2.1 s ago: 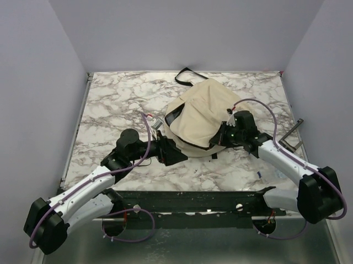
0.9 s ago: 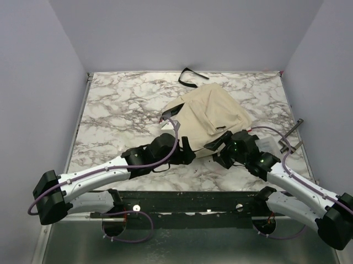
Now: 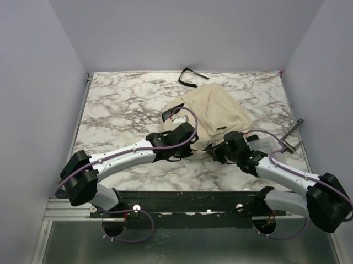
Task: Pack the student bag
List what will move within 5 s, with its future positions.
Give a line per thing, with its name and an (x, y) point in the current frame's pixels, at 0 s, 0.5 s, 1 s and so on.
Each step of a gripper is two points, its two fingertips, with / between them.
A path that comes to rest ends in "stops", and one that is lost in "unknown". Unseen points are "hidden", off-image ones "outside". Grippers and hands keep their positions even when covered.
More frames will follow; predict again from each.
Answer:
beige backpack with black straps: (206, 119) (212, 113) (213, 111) (214, 112) (216, 114) (216, 114) (216, 114) (214, 115) (210, 116) (207, 119) (208, 120)
robot's left gripper: (190, 152)/(190, 152) (175, 135)/(175, 135) (192, 140)/(192, 140) (194, 144)/(194, 144) (187, 135)/(187, 135) (191, 139)/(191, 139) (195, 143)/(195, 143) (198, 145)/(198, 145) (182, 145)/(182, 145) (181, 142)/(181, 142) (180, 131)/(180, 131)
robot's right gripper: (208, 150)/(208, 150) (225, 132)/(226, 132) (203, 137)/(214, 146) (213, 140)/(213, 141) (230, 132)/(236, 136) (209, 132)/(222, 142) (209, 139)/(213, 154) (212, 145)/(212, 145) (199, 147)/(199, 147) (199, 152)/(199, 152) (205, 152)/(205, 152)

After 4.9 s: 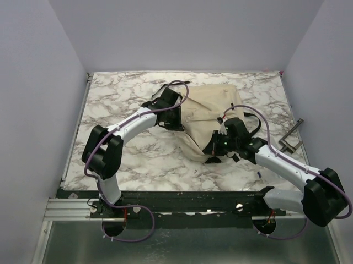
beige backpack with black straps: (208, 120) (208, 120) (208, 122) (208, 122) (208, 122) (208, 122) (208, 122) (207, 114) (203, 94) (201, 86) (199, 89)
robot's left gripper: (182, 129)/(182, 129) (181, 130)/(181, 130) (182, 126)/(182, 126) (173, 122)/(176, 121) (168, 121)/(179, 121) (178, 125)/(185, 133) (189, 139)/(195, 154) (197, 142)/(206, 160) (177, 108)/(193, 123) (152, 115)/(169, 124) (154, 116)/(171, 124)
robot's right gripper: (203, 152)/(203, 152) (207, 153)/(207, 153) (209, 157)/(209, 157) (210, 155)/(211, 156) (218, 156)/(230, 165) (219, 164)/(228, 174) (220, 157)/(222, 160) (219, 140)/(219, 140) (208, 69)/(208, 69) (189, 52)/(189, 52) (183, 63)/(187, 64)

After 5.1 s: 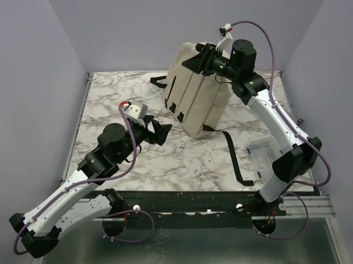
beige backpack with black straps: (199, 90) (212, 93) (215, 90) (209, 86) (196, 82) (173, 90) (173, 92) (179, 99) (177, 103) (177, 104) (169, 105)
robot's left gripper: (154, 116)/(171, 124) (158, 118)/(173, 126) (165, 125)/(180, 133) (165, 129)/(178, 129) (160, 130)/(169, 122) (143, 123)/(152, 115) (142, 110)/(151, 104) (144, 110)/(153, 105) (145, 113)/(154, 108) (144, 114)/(154, 109) (143, 119)/(153, 114)
robot's right gripper: (182, 63)/(187, 64) (238, 56)/(253, 62) (250, 78)/(259, 87) (241, 69)/(242, 71) (197, 45)/(197, 45) (159, 99)/(159, 99) (169, 78)/(169, 78) (173, 83)/(173, 83) (165, 89)/(171, 86) (164, 89)/(171, 85) (151, 102)/(153, 100)

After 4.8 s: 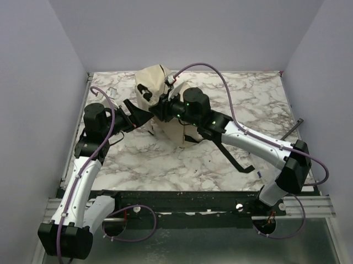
beige backpack with black straps: (168, 106) (170, 103) (169, 103) (173, 104) (178, 103) (181, 104) (171, 104) (162, 105) (159, 106) (162, 107) (169, 110)
robot's left gripper: (143, 118)/(153, 113) (143, 118)/(153, 114) (140, 119)/(151, 114) (139, 118)/(150, 114) (140, 117)/(151, 113) (149, 104)/(163, 102) (143, 101)/(160, 99) (133, 109)/(134, 109) (136, 108)/(137, 108) (146, 107)/(146, 107) (149, 97)/(149, 97)
robot's right gripper: (150, 108)/(153, 106) (151, 91)/(151, 91) (145, 96)/(152, 92) (142, 95)/(157, 87) (164, 81)/(183, 75) (174, 94)/(186, 94) (153, 106)/(166, 102) (167, 101)/(183, 97) (173, 102)/(182, 100) (164, 106)/(164, 106) (183, 103)/(183, 103)

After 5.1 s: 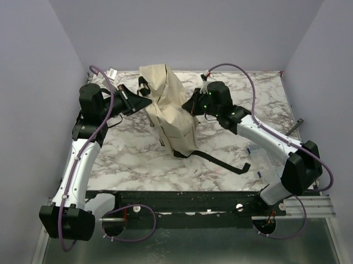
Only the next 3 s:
robot's left gripper: (150, 99)/(150, 99) (149, 101)/(155, 99) (135, 104)/(148, 103) (158, 101)/(164, 100) (146, 105)/(158, 104) (136, 101)/(152, 102) (108, 84)/(130, 89)
robot's right gripper: (183, 106)/(183, 106) (180, 102)/(188, 102) (177, 95)/(193, 92) (182, 104)/(192, 104) (185, 100)/(195, 100) (184, 88)/(199, 87) (208, 73)/(229, 72)

